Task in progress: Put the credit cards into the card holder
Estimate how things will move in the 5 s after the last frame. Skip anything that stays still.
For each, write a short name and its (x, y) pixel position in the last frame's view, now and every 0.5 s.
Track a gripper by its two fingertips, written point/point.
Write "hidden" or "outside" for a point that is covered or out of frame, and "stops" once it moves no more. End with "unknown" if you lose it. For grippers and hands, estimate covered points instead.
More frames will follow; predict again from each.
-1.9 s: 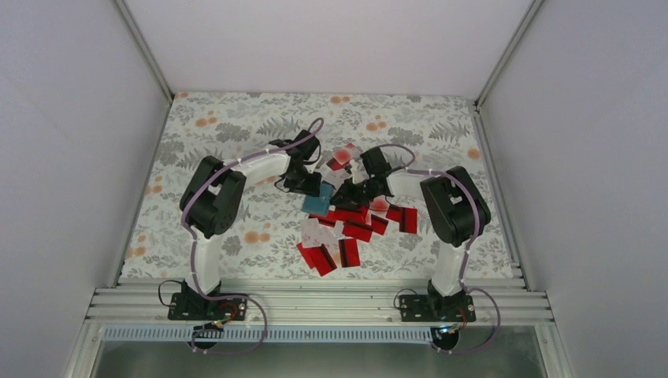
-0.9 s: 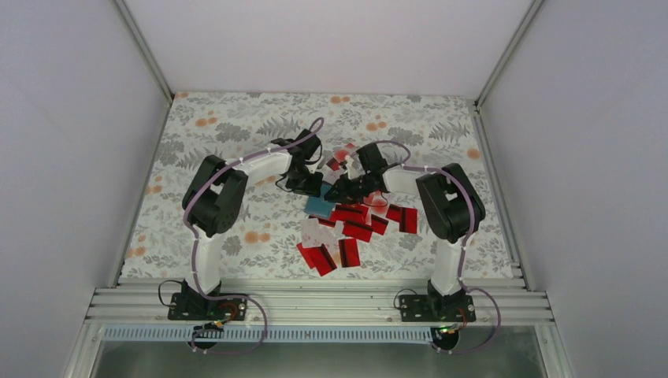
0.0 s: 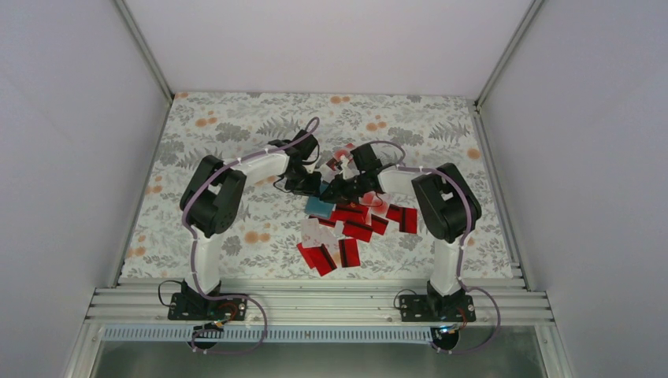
robot's right gripper: (320, 198)/(323, 200) (320, 195)/(322, 196) (322, 190)/(326, 190) (330, 206)/(334, 206) (328, 204)/(331, 204) (325, 204)/(329, 203) (331, 188)/(334, 188) (335, 200)/(338, 200) (331, 201)/(334, 202) (329, 199)/(332, 200) (326, 198)/(329, 199)

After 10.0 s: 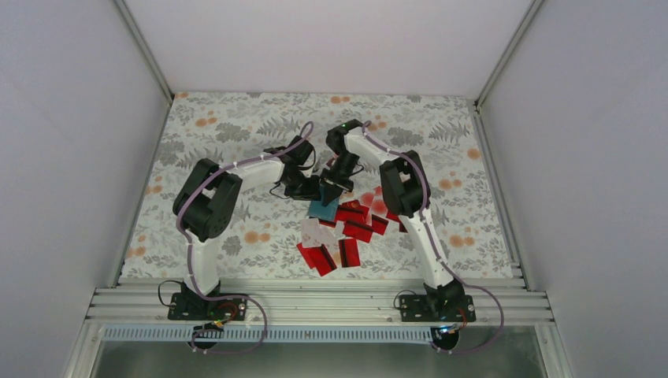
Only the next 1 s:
robot's right gripper: (325, 209)/(326, 209) (325, 200)/(334, 201) (327, 173)/(356, 172)

